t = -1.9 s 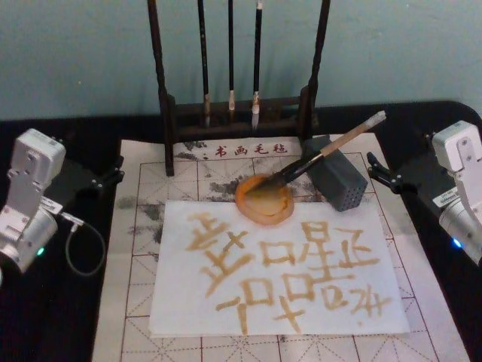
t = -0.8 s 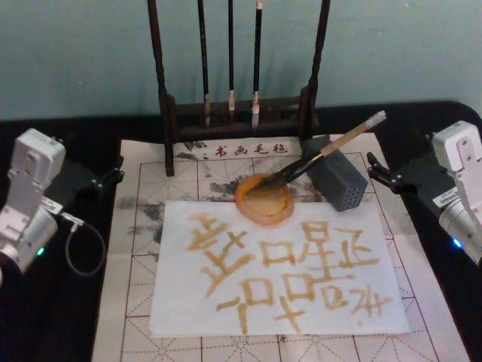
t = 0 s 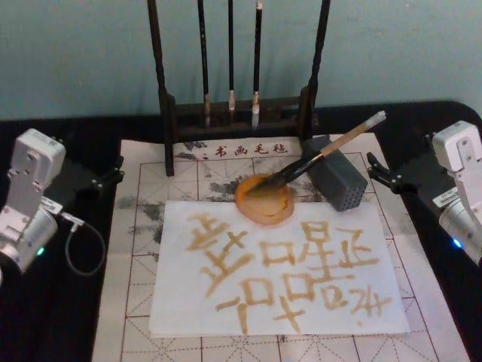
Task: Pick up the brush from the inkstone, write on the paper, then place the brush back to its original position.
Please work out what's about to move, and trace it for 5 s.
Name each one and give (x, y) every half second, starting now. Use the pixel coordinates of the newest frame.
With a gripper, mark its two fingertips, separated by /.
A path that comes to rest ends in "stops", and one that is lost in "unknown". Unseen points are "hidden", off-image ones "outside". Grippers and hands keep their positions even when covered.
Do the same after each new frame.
robot's right gripper: (371, 154)/(415, 129) (371, 154)/(415, 129) (370, 154)/(414, 130) (369, 160)/(410, 147) (358, 148)/(392, 154) (358, 130)/(383, 150) (344, 126)/(368, 149) (334, 122)/(358, 144) (331, 118)/(355, 141) stops

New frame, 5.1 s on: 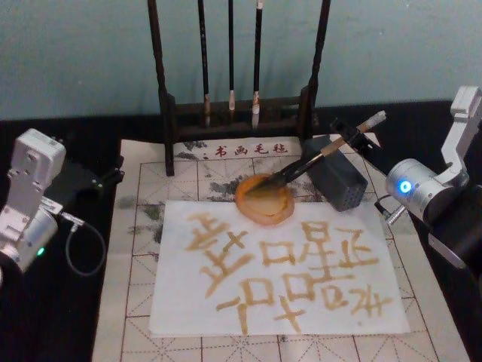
large wooden-handled calligraphy brush: (312, 158) (312, 158) (314, 155) (315, 153) (317, 146) (320, 131) (318, 126) (312, 129) (307, 132) (308, 140) (311, 161)
robot's right gripper: (332, 118)/(355, 140) (337, 123)/(349, 134) (341, 127)/(347, 132) (341, 127)/(347, 132) (345, 112)/(350, 116) (344, 95)/(350, 97) (333, 89)/(341, 88) (321, 94)/(329, 91) (311, 99)/(319, 95) (312, 106)/(319, 100) (315, 129)/(321, 122)

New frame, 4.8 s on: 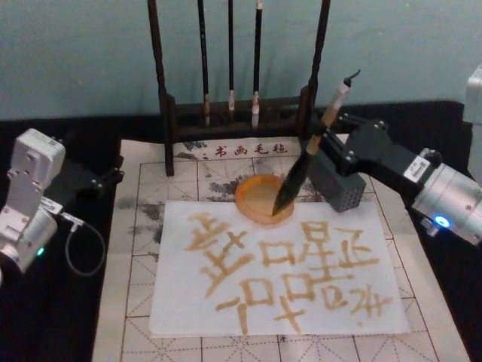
large wooden-handled calligraphy brush: (310, 151) (312, 176) (310, 189) (309, 199) (308, 202) (302, 218) (294, 244) (287, 259) (280, 260) (277, 262) (277, 263)
robot's right gripper: (314, 118)/(321, 112) (314, 146)/(320, 138) (313, 165)/(318, 156) (312, 168)/(318, 159) (312, 168)/(318, 159) (308, 178)/(313, 168) (293, 225)/(297, 212) (286, 239)/(290, 225) (276, 239)/(280, 226) (273, 242)/(277, 229) (272, 242)/(276, 230)

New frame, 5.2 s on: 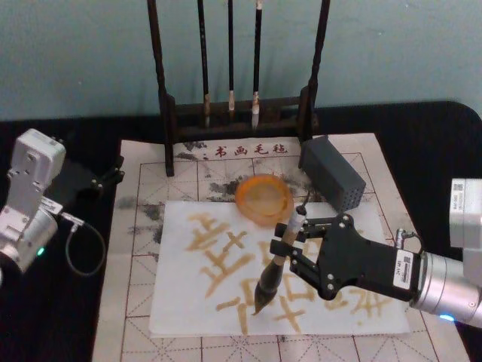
large wooden-handled calligraphy brush: (277, 262) (282, 265) (282, 275) (280, 279) (278, 283) (288, 280) (297, 276) (300, 265) (316, 218) (329, 178) (327, 161)
robot's right gripper: (274, 242)/(278, 229) (278, 245)/(283, 232) (278, 256)/(281, 242) (273, 266)/(277, 252) (273, 265)/(277, 251) (284, 262)/(288, 248) (294, 258)/(298, 245) (300, 248)/(304, 234) (322, 189)/(326, 177) (341, 138)/(346, 131) (342, 117)/(347, 115)

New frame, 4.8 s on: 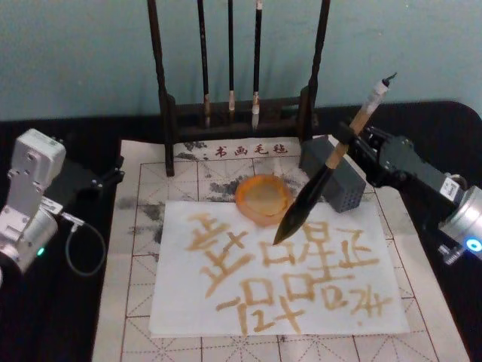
large wooden-handled calligraphy brush: (329, 166) (325, 153) (316, 143) (315, 140) (315, 139) (319, 135) (317, 132) (313, 139) (311, 146) (310, 149) (310, 151)
robot's right gripper: (342, 125)/(347, 121) (341, 109)/(346, 109) (336, 99)/(341, 101) (336, 95)/(341, 97) (337, 95)/(342, 97) (342, 93)/(347, 96) (344, 90)/(349, 94) (338, 100)/(343, 104) (337, 108)/(342, 112) (336, 114)/(341, 119) (336, 116)/(341, 120)

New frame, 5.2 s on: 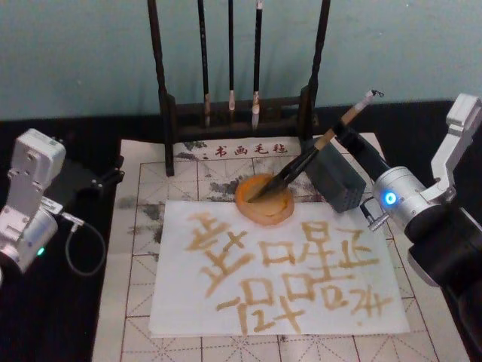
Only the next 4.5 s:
large wooden-handled calligraphy brush: (310, 152) (310, 155) (313, 158) stops
robot's right gripper: (335, 116)/(341, 120) (330, 111)/(344, 123) (325, 107)/(349, 127) (328, 110)/(352, 130) (337, 118)/(362, 137) (345, 134)/(373, 148) (329, 166)/(366, 156) (321, 196)/(360, 172) (320, 203)/(358, 176) (320, 203)/(358, 176)

